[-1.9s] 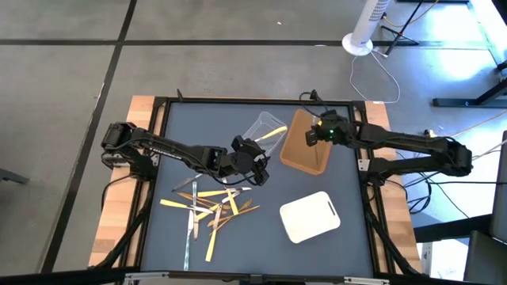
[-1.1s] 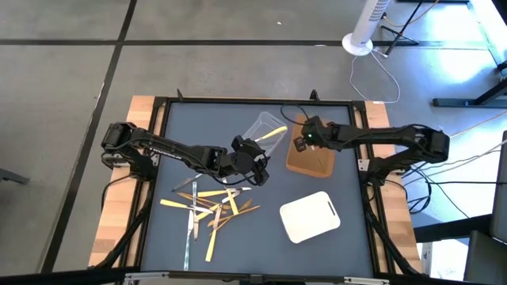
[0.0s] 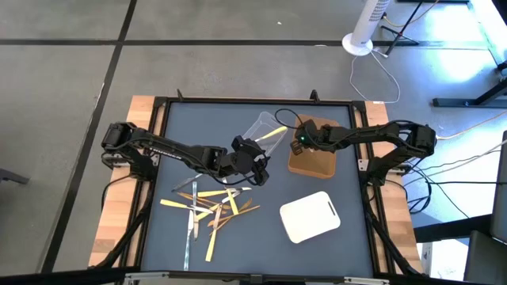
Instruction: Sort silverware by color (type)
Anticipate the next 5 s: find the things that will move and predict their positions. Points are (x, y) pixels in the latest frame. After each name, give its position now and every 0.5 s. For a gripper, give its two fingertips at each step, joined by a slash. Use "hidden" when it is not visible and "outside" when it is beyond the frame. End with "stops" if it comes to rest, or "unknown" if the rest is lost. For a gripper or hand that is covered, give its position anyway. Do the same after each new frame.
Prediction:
robot's left gripper: (266, 152)/(270, 156) (266, 152)/(270, 156) (266, 152)/(270, 156) (268, 156)/(271, 161) (260, 173)/(261, 178) (223, 181)/(224, 187) (201, 188)/(201, 195) (182, 199)/(183, 204) (172, 200)/(173, 206) stops

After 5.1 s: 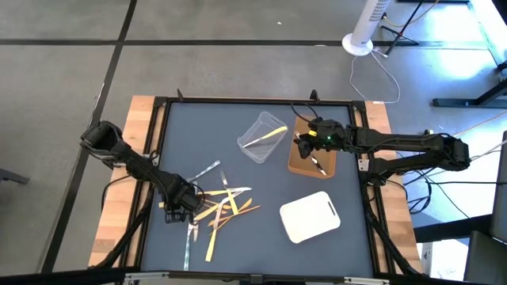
yellow-handled knife: (186, 204) (188, 198) (201, 192) (230, 179) (246, 172) (254, 168) (256, 164) (253, 161) stops
robot's left gripper: (171, 203)/(171, 205) (172, 200)/(172, 202) (192, 193)/(193, 196) (233, 178)/(234, 180) (255, 165)/(255, 168) (269, 155)/(269, 159) (270, 146)/(271, 149) stops
robot's right gripper: (295, 140)/(299, 137) (295, 140)/(299, 137) (291, 141)/(295, 138) (289, 145)/(293, 141) (286, 150)/(289, 145) (281, 148)/(282, 145) (287, 133)/(283, 134) (285, 127)/(281, 128) (283, 131)/(277, 131) (284, 135)/(278, 135) (284, 135)/(279, 136)

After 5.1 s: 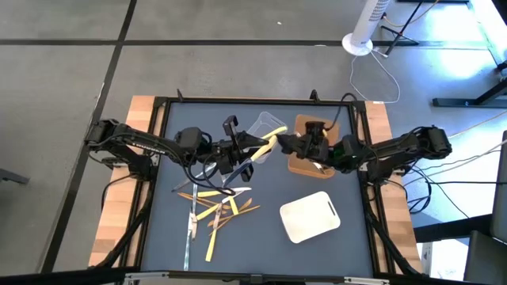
yellow-handled knife: (250, 162) (250, 162) (247, 164) (247, 165) (244, 165) (244, 166) (245, 166) (246, 165) (247, 162) (250, 152) (259, 138)
robot's left gripper: (269, 144)/(270, 147) (269, 145)/(270, 149) (268, 147)/(269, 151) (268, 148)/(270, 151) (268, 148)/(270, 152) (268, 148)/(270, 153) (267, 137)/(271, 147) (263, 127)/(268, 138) (257, 143)/(259, 152) (239, 159)/(241, 168) (235, 163)/(237, 172)
robot's right gripper: (281, 137)/(275, 137) (273, 140)/(266, 141) (276, 140)/(268, 140) (275, 140)/(268, 140) (271, 141)/(269, 141) (270, 141)/(269, 141) (271, 139)/(269, 139) (270, 136)/(269, 136) (274, 134)/(272, 134) (260, 125)/(260, 125) (274, 111)/(273, 111)

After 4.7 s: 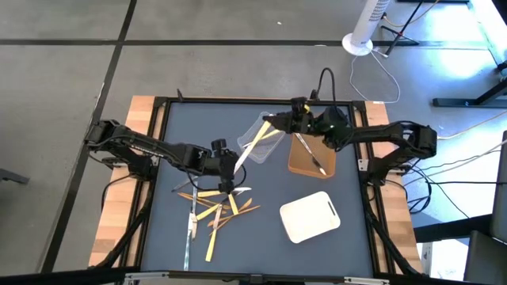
yellow-handled knife: (251, 147) (264, 131) (266, 127) (265, 130) (263, 134) (261, 134) (260, 135) (260, 135) (260, 135) (260, 134) (260, 139)
robot's right gripper: (265, 117)/(265, 117) (278, 107)/(278, 107) (281, 106)/(282, 106) (280, 112)/(280, 112) (277, 118)/(278, 118) (276, 119)/(278, 119) (276, 120)/(278, 120) (276, 121)/(278, 121) (274, 121)/(279, 121) (271, 124)/(276, 123) (271, 129)/(275, 127)

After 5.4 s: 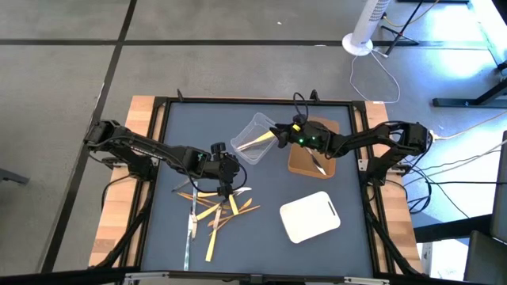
robot's left gripper: (235, 164)/(237, 173) (236, 164)/(237, 174) (235, 166)/(237, 175) (221, 161)/(226, 169) (218, 154)/(223, 161) (218, 154)/(222, 161) (211, 161)/(214, 168) (211, 166)/(214, 173) stops
robot's right gripper: (270, 128)/(275, 125) (273, 122)/(278, 118) (283, 117)/(288, 111) (290, 125)/(294, 118) (288, 140)/(289, 131) (288, 156)/(288, 147) stops

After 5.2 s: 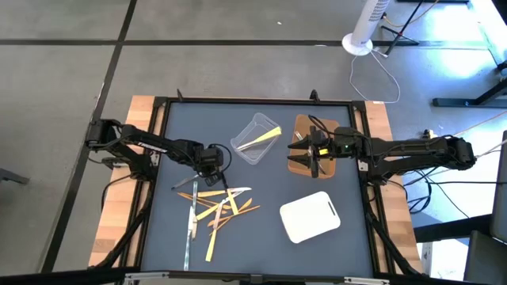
silver knife: (196, 176) (198, 168) (209, 154) (223, 147) (237, 147) (245, 141) stops
robot's left gripper: (212, 167)/(213, 168) (214, 158)/(215, 160) (220, 141)/(221, 143) (234, 133)/(235, 135) (243, 139)/(243, 141) (250, 132)/(251, 133) stops
robot's right gripper: (288, 157)/(288, 148) (288, 157)/(288, 147) (286, 156)/(286, 147) (277, 150)/(277, 140) (274, 140)/(275, 130) (263, 136)/(265, 127) (251, 132)/(255, 124) (245, 130)/(250, 123) stops

